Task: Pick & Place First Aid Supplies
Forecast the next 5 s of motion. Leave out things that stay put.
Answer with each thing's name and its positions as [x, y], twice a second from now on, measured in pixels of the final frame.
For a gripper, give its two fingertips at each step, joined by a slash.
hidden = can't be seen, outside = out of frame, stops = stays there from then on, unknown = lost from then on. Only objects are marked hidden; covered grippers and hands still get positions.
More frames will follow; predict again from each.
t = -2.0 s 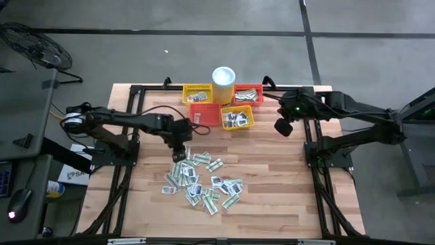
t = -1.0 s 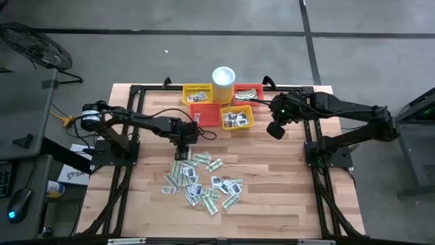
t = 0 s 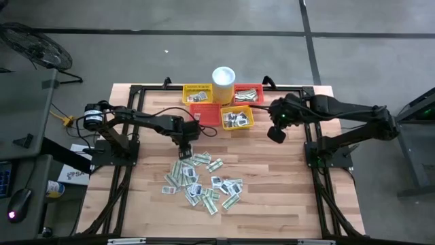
green-white wrapped bandage: [186, 154] [189, 153] [198, 146] [214, 123] [220, 109] [220, 106] [220, 106] [221, 107] [246, 96] stops
robot's left gripper: [183, 149]/[185, 154] [184, 151]/[184, 151] [193, 141]/[193, 141] [213, 114]/[213, 114] [214, 100]/[214, 100] [214, 101]/[214, 101] [214, 101]/[214, 101] [214, 101]/[215, 103] [197, 101]/[201, 106] [198, 110]/[200, 116] [197, 111]/[200, 116]
robot's right gripper: [271, 120]/[271, 120] [270, 122]/[270, 122] [266, 124]/[266, 124] [245, 122]/[246, 122] [226, 120]/[229, 113] [221, 114]/[225, 107] [224, 112]/[224, 111] [227, 112]/[227, 112] [250, 103]/[250, 103] [252, 93]/[252, 93] [250, 94]/[250, 94]

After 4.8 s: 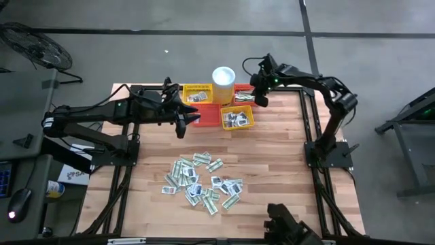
green-white wrapped bandage: [177, 169] [177, 169] [177, 169] [177, 169] [177, 169] [177, 169] [176, 170] [180, 170] [186, 161] [196, 138] [198, 129]
robot's left gripper: [198, 110]/[200, 115] [197, 111]/[199, 116] [193, 117]/[196, 121] [178, 140]/[182, 143] [171, 156]/[175, 158] [173, 164]/[176, 164] [173, 164]/[176, 165] [176, 164]/[176, 164] [183, 155]/[183, 155] [191, 134]/[191, 134] [189, 124]/[189, 124]
robot's right gripper: [251, 95]/[251, 95] [250, 94]/[250, 93] [251, 97]/[252, 90] [259, 95]/[262, 88] [263, 106]/[266, 99] [261, 108]/[265, 102] [261, 109]/[265, 102] [261, 109]/[265, 102] [255, 112]/[259, 106] [237, 122]/[239, 116] [217, 129]/[219, 120]

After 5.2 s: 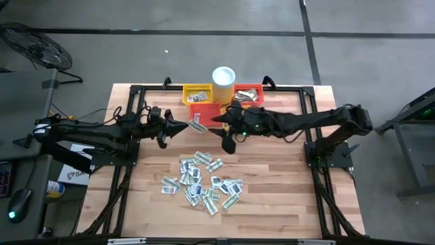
green-white wrapped bandage: [198, 127] [197, 127] [199, 127] [215, 117] [243, 96] [246, 93] [248, 94] stops
robot's left gripper: [188, 125]/[188, 125] [189, 127]/[189, 127] [189, 127]/[189, 127] [186, 122]/[186, 124] [184, 122]/[182, 126] [184, 121]/[183, 124] [185, 124]/[185, 127] [186, 133]/[188, 135] [189, 149]/[191, 151] stops
robot's right gripper: [209, 129]/[211, 120] [202, 134]/[204, 127] [202, 134]/[202, 134] [219, 123]/[219, 123] [254, 102]/[254, 102] [254, 90]/[254, 90] [253, 92]/[254, 86] [257, 96]/[261, 90] [243, 120]/[246, 115] [221, 146]/[221, 146] [210, 160]/[210, 160]

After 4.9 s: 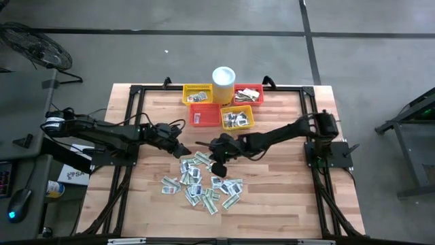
green-white wrapped bandage: [203, 158] [203, 158] [202, 158] [202, 158] [202, 158] [204, 159] [205, 161] [205, 157] [211, 145] [219, 137] [221, 134]
robot's left gripper: [189, 151]/[191, 154] [189, 151]/[192, 152] [189, 149]/[192, 150] [192, 154]/[196, 154] [194, 155]/[198, 155] [198, 156]/[201, 157] [200, 157]/[200, 157] [201, 156]/[201, 156] [209, 144]/[209, 144] [214, 136]/[214, 136] [217, 132]/[217, 132]
robot's right gripper: [210, 158]/[210, 158] [208, 161]/[208, 161] [209, 163]/[209, 163] [209, 163]/[209, 163] [209, 163]/[209, 163] [209, 164]/[209, 164] [210, 166]/[210, 166] [211, 163]/[211, 163] [213, 150]/[213, 150] [223, 133]/[224, 130] [227, 136]/[228, 127]

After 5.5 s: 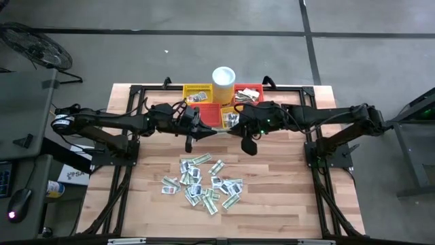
green-white wrapped bandage: [222, 131] [232, 122] [249, 96] [250, 92] [246, 93] stops
robot's left gripper: [217, 132]/[217, 132] [216, 123]/[216, 127] [199, 114]/[202, 120] [197, 116]/[201, 121] [196, 118]/[200, 122] [194, 120]/[198, 124] [186, 132]/[191, 135] [188, 146]/[193, 149] stops
robot's right gripper: [228, 133]/[228, 132] [232, 127]/[232, 127] [256, 100]/[256, 100] [253, 87]/[253, 87] [251, 94]/[251, 94] [251, 95]/[252, 91] [252, 88]/[254, 83] [240, 114]/[241, 110] [226, 131]/[226, 131] [213, 152]/[213, 152] [210, 157]/[210, 157]

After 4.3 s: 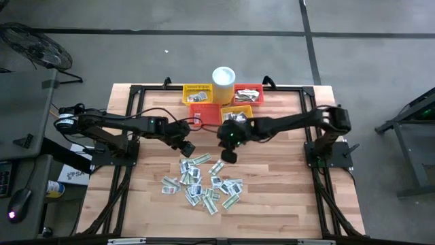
green-white wrapped bandage: [203, 159] [203, 159] [203, 159] [203, 159] [203, 159] [202, 156] [202, 156] [202, 155] [203, 151] [207, 140] [210, 134]
robot's left gripper: [188, 147]/[192, 151] [188, 148]/[193, 151] [188, 148]/[193, 152] [189, 155]/[194, 158] [190, 156]/[195, 159] [190, 155]/[196, 158] [194, 154]/[200, 156] [197, 155]/[198, 155] [198, 153]/[198, 153] [203, 137]/[203, 137] [204, 133]/[204, 133]
robot's right gripper: [219, 145]/[219, 145] [210, 156]/[210, 156] [209, 158]/[209, 158] [208, 160]/[208, 160] [209, 159]/[209, 159] [208, 155]/[208, 155] [207, 156]/[207, 156] [207, 157]/[207, 157] [212, 157]/[212, 157] [214, 143]/[214, 140] [212, 134]/[214, 125]

